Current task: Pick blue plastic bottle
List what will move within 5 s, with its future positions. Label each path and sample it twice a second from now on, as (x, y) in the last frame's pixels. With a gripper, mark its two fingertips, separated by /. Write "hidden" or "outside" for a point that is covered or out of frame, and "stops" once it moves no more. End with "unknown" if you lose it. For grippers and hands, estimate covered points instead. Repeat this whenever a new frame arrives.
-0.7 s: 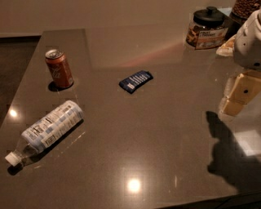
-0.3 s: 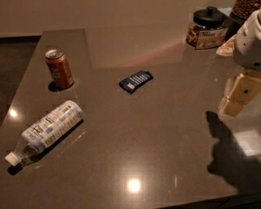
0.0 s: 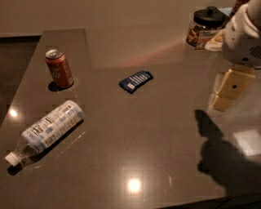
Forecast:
clear plastic bottle with blue label: (47, 131) (47, 131) (47, 131) (47, 131) (47, 131) (47, 131) (47, 131) (47, 131) (48, 132) (52, 124) (62, 101)
robot gripper: (213, 114)/(206, 48) (186, 104)/(176, 40) (153, 105)/(137, 42) (122, 111)/(99, 50) (99, 121)/(71, 63) (93, 130)/(65, 76) (87, 139)/(58, 88) (85, 143)/(58, 95) (82, 138)/(64, 104) (83, 126)/(73, 104) (93, 108)/(85, 86)

